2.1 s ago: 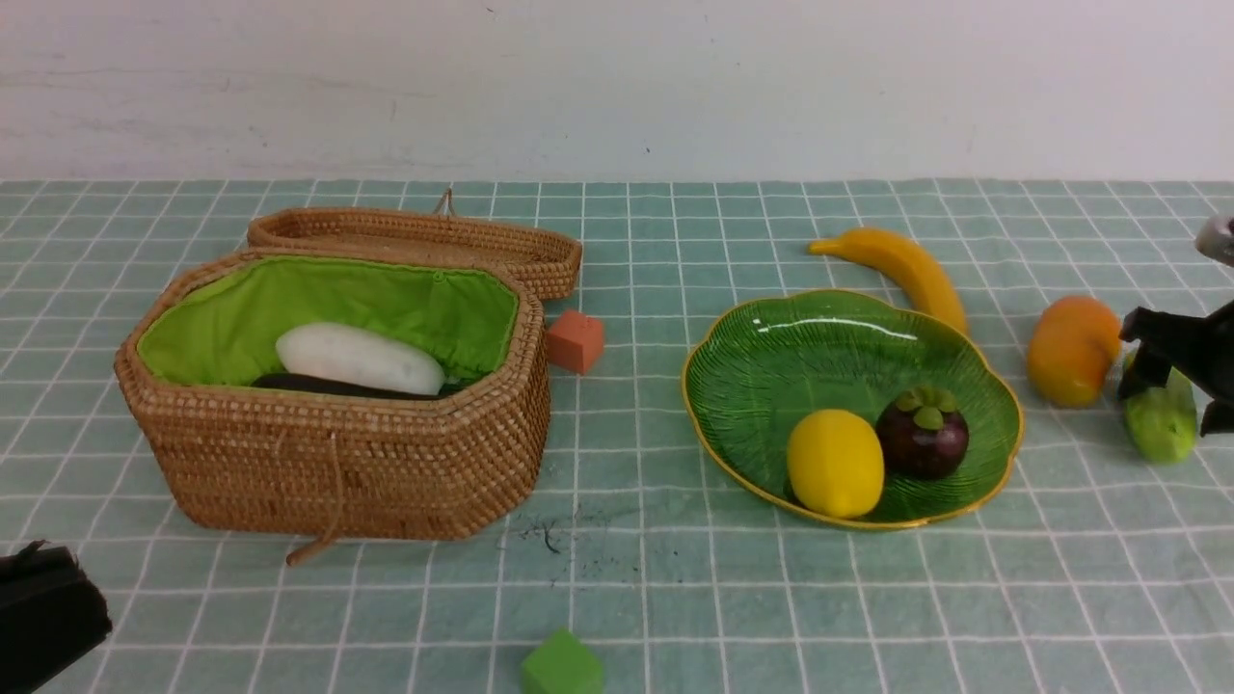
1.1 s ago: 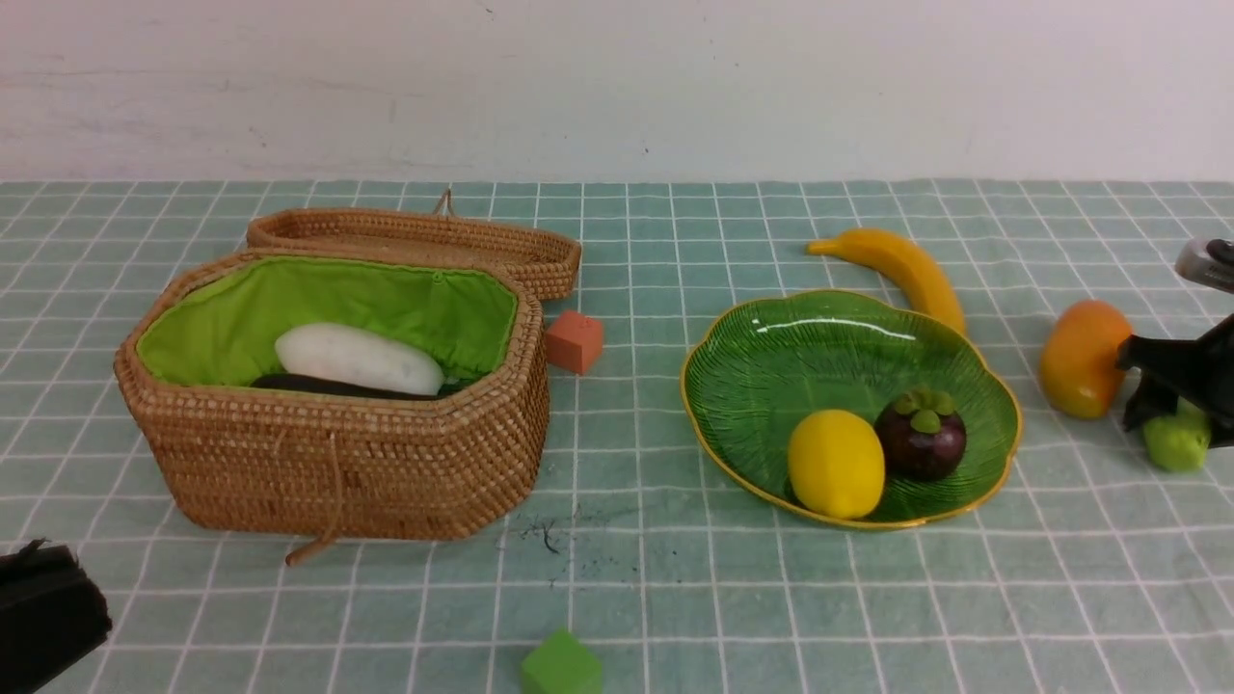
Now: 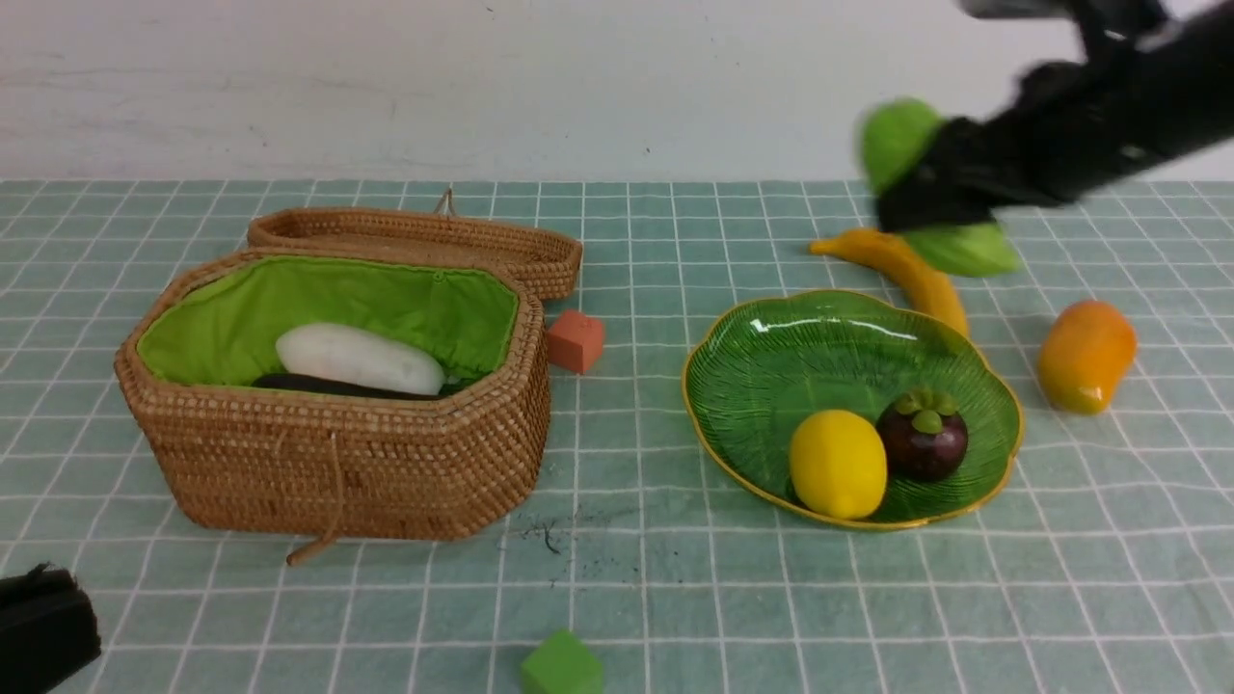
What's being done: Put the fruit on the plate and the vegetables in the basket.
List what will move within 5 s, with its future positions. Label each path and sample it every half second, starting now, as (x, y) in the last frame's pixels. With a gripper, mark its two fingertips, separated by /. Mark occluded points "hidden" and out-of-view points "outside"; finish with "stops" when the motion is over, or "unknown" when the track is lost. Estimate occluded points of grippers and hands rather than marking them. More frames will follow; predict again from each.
green cucumber: (933, 191) (337, 214) (428, 339) stops
yellow banana: (908, 270) (908, 270) (908, 270) (908, 270) (908, 270) (917, 262) (883, 224) (833, 270) (843, 384) stops
robot's left gripper: (80, 607)/(88, 619) outside outside outside outside outside outside/(0, 401) (50, 464)/(50, 464) (86, 517)/(86, 517) stops
robot's right gripper: (852, 206)/(906, 192) (307, 261)/(355, 218) (399, 263)/(463, 200) (1009, 168)/(1050, 159) (908, 279)/(969, 280) (917, 294)/(951, 294) (922, 176)/(955, 161) (851, 316)/(863, 291) (845, 361)/(861, 308) (1064, 284)/(1138, 299) (1029, 338)/(1108, 375)

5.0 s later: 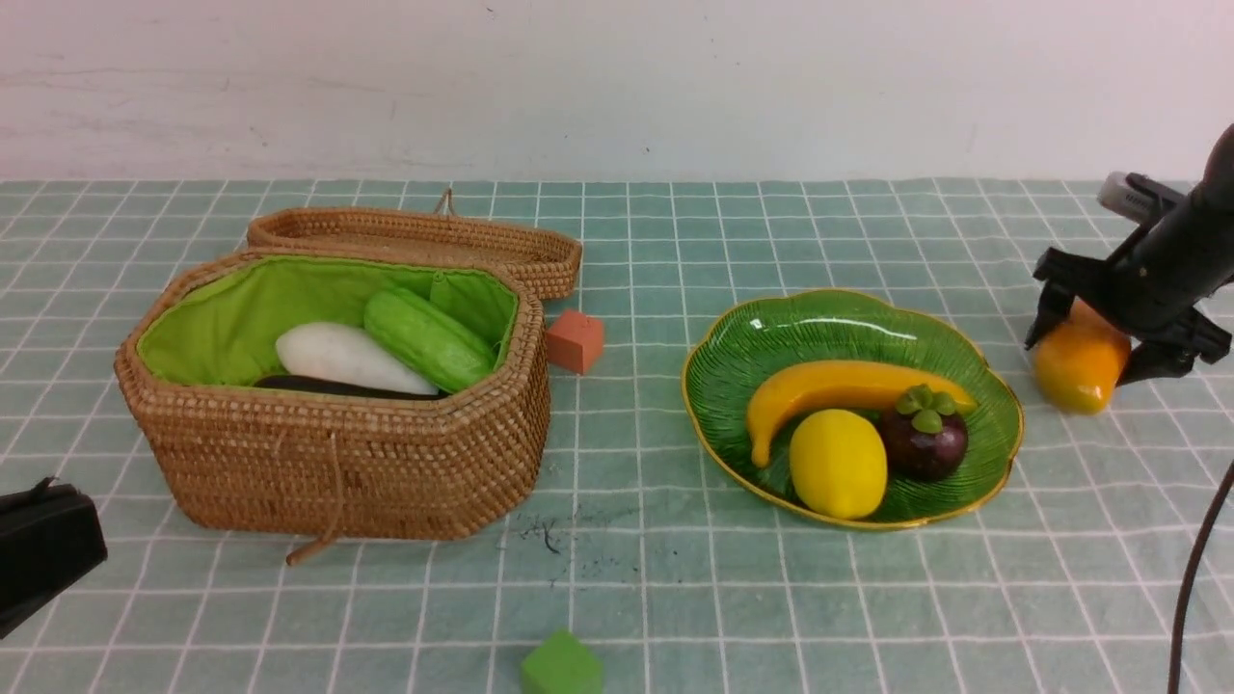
orange mango: (1082, 355) (981, 347) (881, 339) (838, 337) (863, 340) stops
robot's left gripper: (88, 519)/(88, 519) (89, 521)/(89, 521) (90, 522)/(90, 522) (91, 529)/(91, 529) (92, 515)/(92, 515) (27, 681)/(27, 681) outside stops
robot's right gripper: (1029, 338)/(1108, 375) (1033, 334)/(1105, 354) (805, 293)/(873, 287) (779, 309)/(849, 287) (930, 137)/(949, 132) outside outside outside outside stops

